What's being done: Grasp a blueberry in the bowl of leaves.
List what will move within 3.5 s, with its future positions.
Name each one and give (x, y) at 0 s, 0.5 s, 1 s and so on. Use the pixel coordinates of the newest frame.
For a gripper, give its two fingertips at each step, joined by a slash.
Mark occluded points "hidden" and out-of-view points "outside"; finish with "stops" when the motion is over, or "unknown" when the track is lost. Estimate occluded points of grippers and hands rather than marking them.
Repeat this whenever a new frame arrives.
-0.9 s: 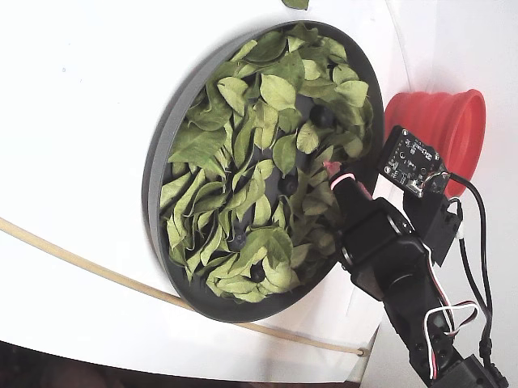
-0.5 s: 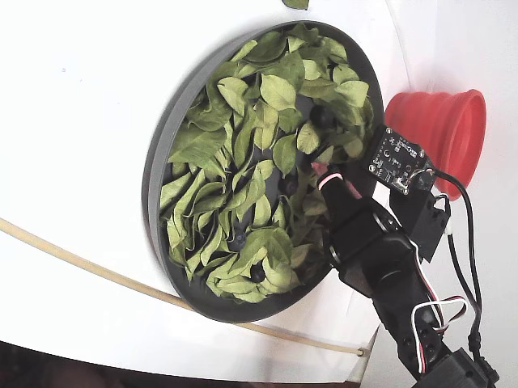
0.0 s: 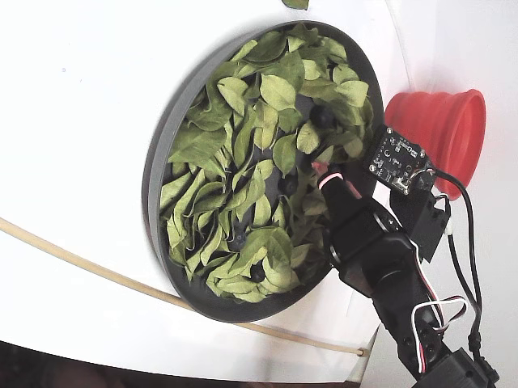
gripper: (342, 178)/(337, 172) (337, 170)/(332, 165) (320, 175)/(314, 170) (313, 179)/(307, 172) (308, 180)/(301, 172) (302, 183)/(295, 175) (300, 185)/(293, 177) (296, 187)/(293, 183)

